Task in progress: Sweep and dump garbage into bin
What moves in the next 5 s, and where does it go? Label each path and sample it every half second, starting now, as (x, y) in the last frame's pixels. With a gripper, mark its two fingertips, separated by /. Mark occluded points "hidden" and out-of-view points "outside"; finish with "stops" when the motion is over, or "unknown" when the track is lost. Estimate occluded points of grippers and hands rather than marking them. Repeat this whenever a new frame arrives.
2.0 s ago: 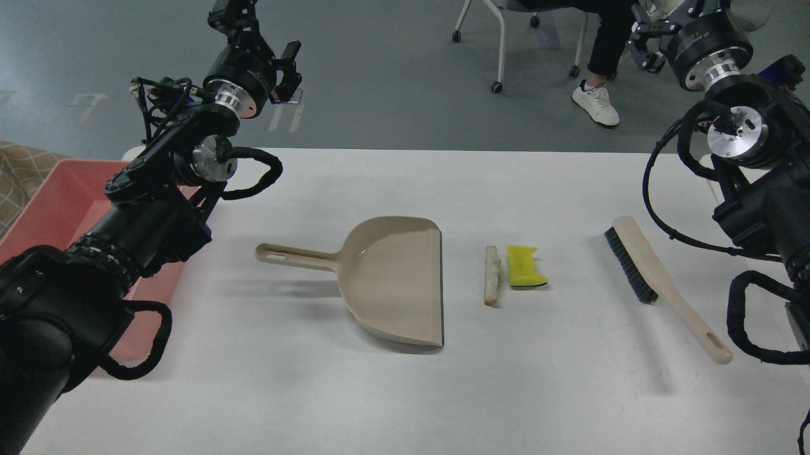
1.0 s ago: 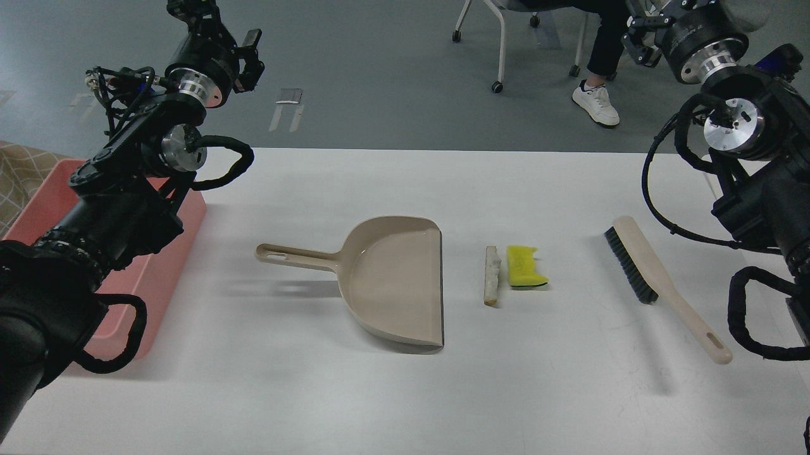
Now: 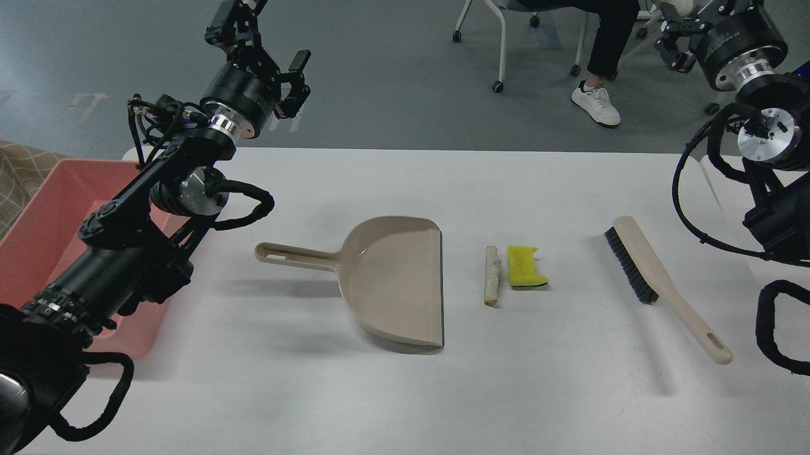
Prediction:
robot's left gripper: outside/(303, 49) (183, 41)/(229, 94) (170, 186)/(206, 234) (244, 234)/(253, 272) (277, 247)/(279, 284) (301, 236)/(301, 270) (309, 235)/(310, 269) (311, 232)/(313, 268) (296, 228)/(300, 266) (308, 224)/(312, 256) (308, 226)/(310, 250)
robot's right gripper: outside outside/(687, 22) outside/(669, 30) outside/(674, 27) outside/(677, 28) outside/(676, 28) outside/(678, 31) stops

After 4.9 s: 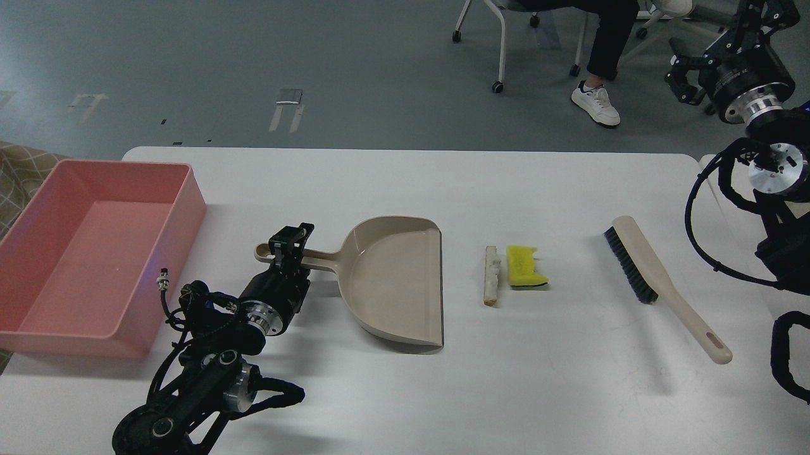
beige dustpan: (377, 276) (377, 276) (377, 276) (377, 276) (392, 256) (397, 240) (383, 225) (390, 250) stops
robot's left gripper: (308, 226)/(311, 250) (308, 229)/(310, 249) (310, 232)/(312, 251) (308, 232)/(310, 247) (310, 240)/(310, 240) (308, 227)/(308, 227) (302, 190)/(302, 190) (312, 206)/(312, 206) (318, 212)/(318, 212) stops
robot's right gripper: outside/(680, 34) outside/(680, 35) outside/(678, 36) outside/(678, 36) outside/(679, 37) outside/(679, 43) outside/(694, 37) outside/(694, 43) (699, 13)/(712, 58) (682, 93)/(721, 107) (689, 169)/(736, 170)

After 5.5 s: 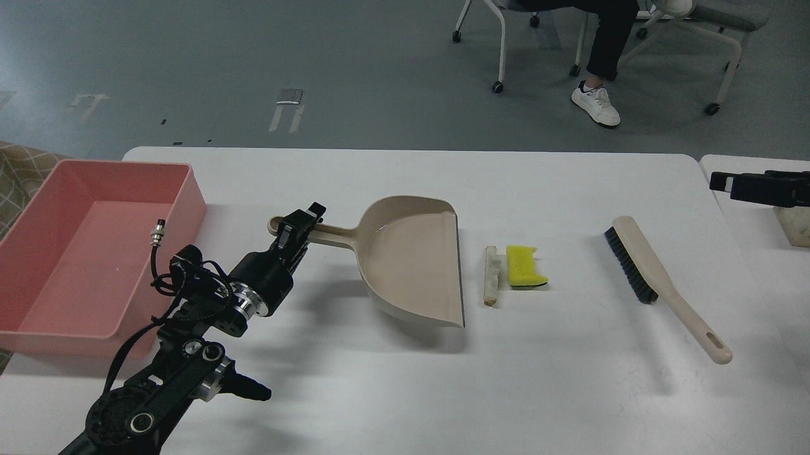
beige dustpan: (395, 254) (395, 254) (395, 253) (396, 251) (396, 249) (394, 251) (391, 250) (387, 256) (383, 265) (388, 268) (396, 272)
beige hand brush: (658, 281) (658, 281) (658, 281) (658, 281) (658, 281) (658, 281) (663, 283) (649, 272) (602, 277) (553, 282) (516, 285)
yellow sponge piece: (524, 268) (524, 268) (524, 268) (524, 268) (524, 268) (524, 268) (524, 268) (524, 268) (524, 268) (501, 267) (469, 268)
triangular bread piece: (491, 276) (491, 276) (491, 276) (491, 276) (491, 276) (491, 276) (491, 276) (491, 276) (491, 276) (477, 277) (447, 282)
robot's left gripper: (319, 212)/(319, 212) (318, 212)/(318, 212) (319, 213)/(319, 213) (319, 212)/(319, 212) (319, 210)/(319, 210) (318, 213)/(318, 213) (315, 212)/(315, 212) (312, 221)/(312, 221) (304, 233)/(304, 233) (312, 235)/(312, 235) (326, 237)/(326, 237)
robot's right gripper: (714, 182)/(763, 181) (667, 252)/(708, 253) (676, 267)/(721, 267) (648, 279)/(693, 279) (653, 305)/(697, 304) (670, 315)/(686, 314) (676, 320)/(676, 320) (666, 302)/(666, 302) (610, 316)/(610, 316) (572, 320)/(572, 320) (530, 320)/(530, 320)

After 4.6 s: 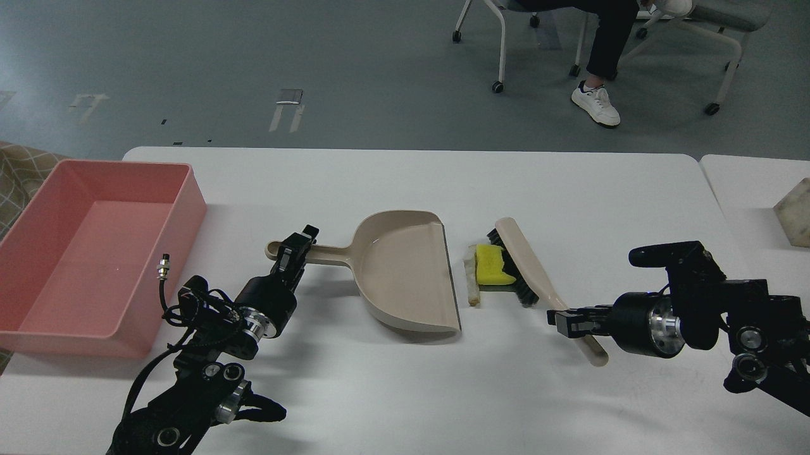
beige dustpan: (390, 268) (399, 274) (399, 273) (397, 269) (397, 264) (396, 264) (396, 264) (390, 250) (384, 235) (362, 211) (333, 178)
beige hand brush: (539, 283) (507, 285) (476, 252) (617, 223) (690, 266) (712, 297) (705, 303) (706, 308) stops
yellow sponge piece: (494, 267) (459, 269) (419, 268) (413, 264) (416, 259) (415, 259) (415, 259) (410, 244) (404, 229) (382, 204) (354, 171)
triangular bread piece: (472, 278) (436, 284) (397, 283) (392, 279) (395, 274) (394, 274) (394, 274) (388, 261) (381, 247) (360, 225) (329, 195)
robot's left gripper: (312, 234)/(312, 234) (327, 240)/(327, 240) (325, 237)/(325, 237) (320, 233)/(320, 233) (321, 229)/(321, 229) (321, 230)/(321, 230) (321, 229)/(321, 229) (320, 228)/(320, 228) (304, 204)/(304, 204) (271, 178)/(271, 178) (241, 146)/(241, 146)
robot's right gripper: (554, 319)/(554, 319) (521, 321)/(521, 321) (475, 294)/(475, 294) (622, 254)/(622, 254) (711, 308)/(711, 308) (721, 332)/(729, 333) (701, 331)/(733, 335) (708, 246)/(764, 257) (697, 78)/(702, 126) (738, 75)/(685, 129) (736, 116)/(681, 164)

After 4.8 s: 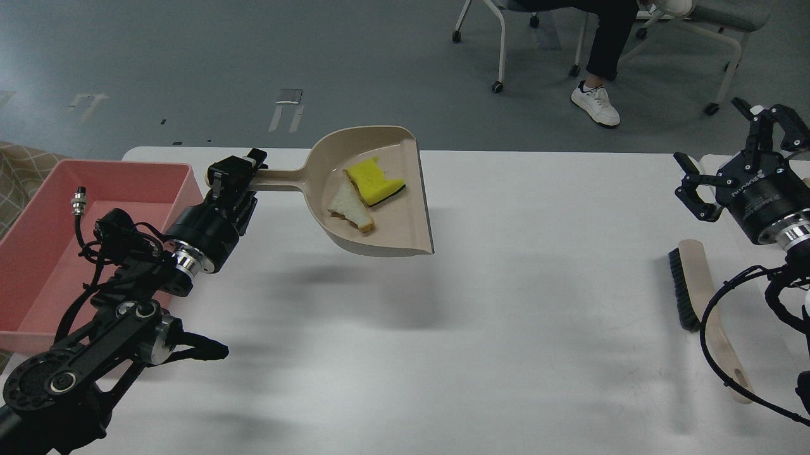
beige dustpan: (353, 190) (299, 158) (221, 168) (129, 171) (67, 174) (45, 186) (28, 196) (20, 201) (21, 209) (19, 215) (12, 221)
yellow sponge piece: (373, 182) (323, 152) (245, 163) (154, 168) (86, 171) (60, 182) (42, 192) (33, 196) (34, 205) (37, 212) (84, 233)
triangular bread piece: (351, 206) (294, 177) (216, 191) (124, 196) (60, 200) (35, 209) (17, 218) (9, 224) (9, 232) (8, 237) (60, 253)
robot's left gripper: (261, 159)/(261, 159) (199, 125)/(199, 125) (115, 142)/(115, 142) (17, 155)/(17, 155) outside outside outside outside outside outside outside
robot's right gripper: (742, 99)/(684, 149) (735, 130)/(682, 177) (724, 153)/(673, 198) (725, 155)/(675, 200) (725, 156)/(675, 201) (726, 160)/(675, 205) stops

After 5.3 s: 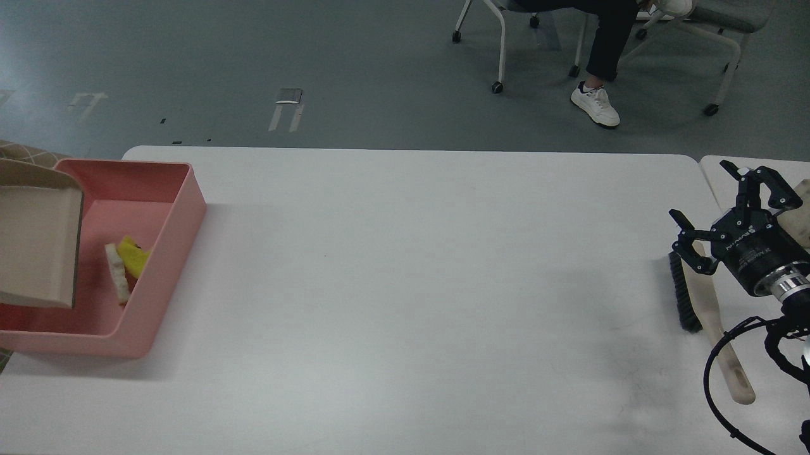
beige dustpan: (8, 229) (18, 166) (99, 113) (234, 152) (295, 187) (341, 226) (365, 244) (377, 253) (382, 256) stops
yellow sponge piece: (133, 257) (139, 232) (144, 226) stops
robot's left gripper: outside outside outside (144, 116)/(144, 116) (212, 161)/(212, 161) (257, 199)/(257, 199) (281, 208)/(281, 208) (295, 221)/(295, 221) (301, 225)/(301, 229) (299, 219)/(299, 233) (300, 210)/(299, 237)
robot's right gripper: (728, 163)/(678, 208) (733, 164)/(682, 208) (755, 155)/(699, 199) (770, 98)/(707, 146) outside/(691, 53) outside outside outside outside outside outside

